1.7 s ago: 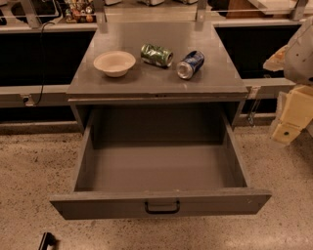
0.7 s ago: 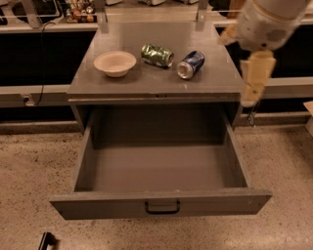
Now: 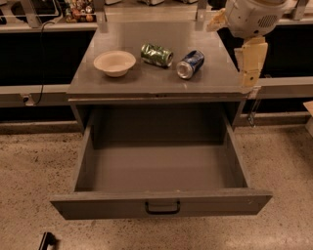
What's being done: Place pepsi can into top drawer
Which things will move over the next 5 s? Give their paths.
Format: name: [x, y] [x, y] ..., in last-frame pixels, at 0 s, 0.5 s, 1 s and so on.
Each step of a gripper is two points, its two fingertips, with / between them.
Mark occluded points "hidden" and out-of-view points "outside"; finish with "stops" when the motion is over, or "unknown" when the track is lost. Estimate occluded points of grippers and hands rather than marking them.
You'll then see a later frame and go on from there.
blue pepsi can: [190, 64] [190, 64] [190, 64] [190, 64] [190, 64] [190, 64] [194, 65] [198, 67] [200, 67] [197, 65] [196, 64]
robot gripper with yellow fingers: [208, 30]/[246, 91] [197, 29]/[241, 81] [185, 29]/[236, 72] [181, 29]/[235, 65] [187, 34]/[240, 65] [185, 44]/[235, 70] [183, 56]/[228, 76] [183, 66]/[220, 81] [186, 72]/[212, 81] [176, 64]/[209, 79] [167, 60]/[220, 74]

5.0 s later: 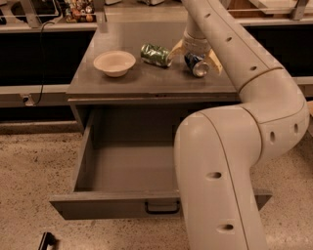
blue pepsi can: [196, 64] [196, 64] [197, 63] [197, 63] [197, 63] [197, 63] [193, 61] [190, 56] [202, 51] [216, 57] [207, 74]
robot gripper with yellow fingers: [167, 60]/[220, 74] [169, 58]/[221, 73] [167, 60]/[224, 66] [171, 63]/[228, 63] [176, 66]/[225, 63] [183, 71]/[217, 66] [184, 72]/[208, 66] [182, 66]/[205, 62] [192, 62]/[218, 60] [205, 69]/[233, 69] [196, 85]/[223, 86]

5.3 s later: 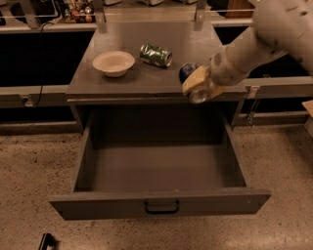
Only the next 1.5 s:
blue pepsi can: [194, 83] [179, 111] [174, 142] [176, 151]
robot gripper with yellow fingers: [184, 94]/[210, 95] [170, 123]/[195, 123] [166, 152]/[190, 152] [168, 161]/[191, 161]

